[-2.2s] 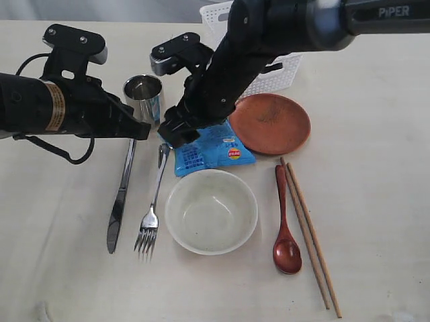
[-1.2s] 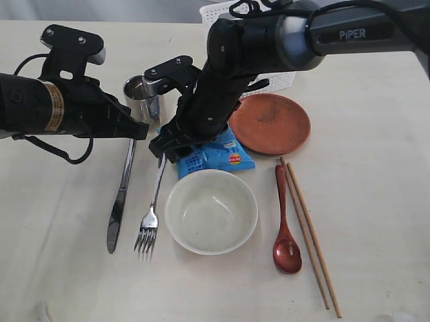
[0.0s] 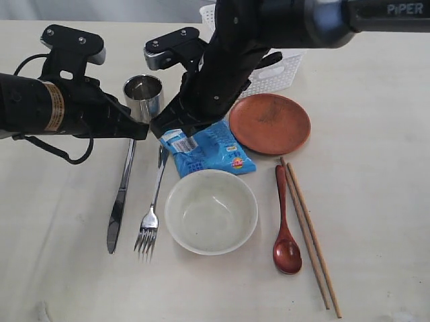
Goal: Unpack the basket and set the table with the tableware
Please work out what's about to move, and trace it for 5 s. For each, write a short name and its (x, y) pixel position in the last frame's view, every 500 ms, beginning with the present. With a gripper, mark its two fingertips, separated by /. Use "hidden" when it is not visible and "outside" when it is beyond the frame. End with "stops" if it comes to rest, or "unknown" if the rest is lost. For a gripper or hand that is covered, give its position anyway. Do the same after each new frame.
blue snack bag: (206, 149) (206, 150) (206, 148) (232, 124) (273, 99) (276, 115) (277, 114) (281, 119) stops
robot's right gripper: (185, 133)/(185, 133) (194, 139)/(232, 120) (207, 148)/(221, 142) (217, 122)/(219, 120) (283, 94)/(284, 94) (270, 106)/(280, 104) (281, 65)/(281, 65) (275, 108)/(275, 108) (303, 78)/(303, 78) (310, 192)/(310, 192) (296, 206)/(317, 200)

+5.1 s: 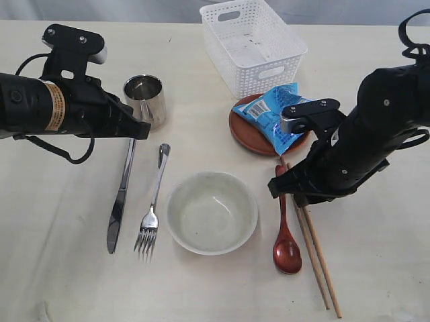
wooden chopstick: (314, 240) (314, 240) (314, 240) (316, 240) (322, 235) (329, 221) (237, 195) (207, 195) (202, 197) (200, 201) (200, 201)
robot's left gripper: (87, 94)/(87, 94) (87, 94)/(87, 94) (87, 94)/(87, 94) (87, 94)/(87, 94) (87, 94)/(87, 94) (86, 95)/(86, 95) (76, 99)/(76, 99) stops
robot's right gripper: (297, 202)/(315, 198) (299, 194)/(315, 190) (301, 201)/(317, 198) (308, 219)/(324, 217) (314, 231)/(330, 230) (322, 214)/(327, 214) (237, 180)/(242, 180) (204, 188)/(208, 188) (190, 186)/(213, 190) (184, 175)/(226, 182) (299, 179)/(346, 174)

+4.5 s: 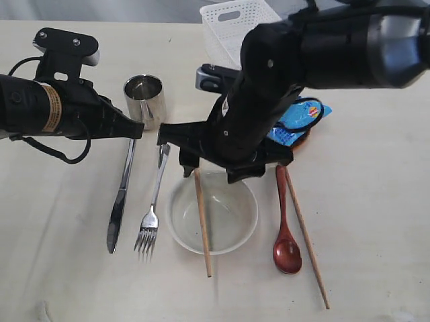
wooden chopstick: (305, 233) (305, 233) (305, 233) (306, 233) (316, 224) (313, 207) (271, 199) (228, 191) stops
robot's right gripper: (184, 175)/(226, 182) (299, 179)/(346, 174) (291, 211)/(324, 210) (297, 224)/(318, 223) (324, 239)/(329, 239) (291, 160)/(295, 161) (233, 182)/(237, 182) (202, 175)/(237, 177) (182, 189)/(218, 189) (196, 191)/(239, 186) (189, 195)/(233, 190)

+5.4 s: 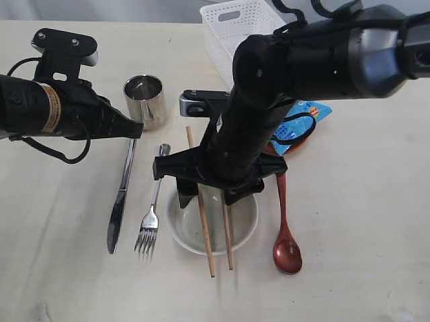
wooden chopstick: (201, 202) (201, 202) (203, 201) (209, 198) stops
wooden chopstick: (223, 195) (216, 196) (216, 196) (215, 196) stops
robot's right gripper: (181, 202)/(226, 199) (187, 200)/(219, 202) (195, 199)/(217, 201) (202, 195)/(223, 198) (198, 189)/(219, 195) (256, 133)/(280, 131) (302, 95)/(328, 89) (307, 88)/(334, 81) outside outside outside

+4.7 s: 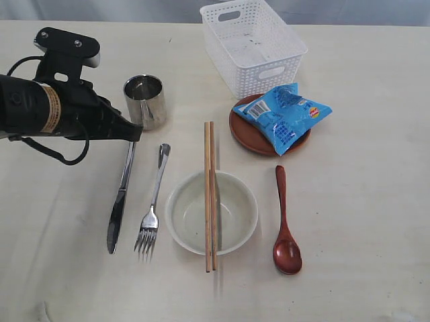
robot's left gripper: (74, 100)/(74, 100) (74, 100)/(74, 100) (74, 100)/(74, 100) (74, 100)/(74, 100) (67, 98)/(67, 98) outside outside outside outside outside outside

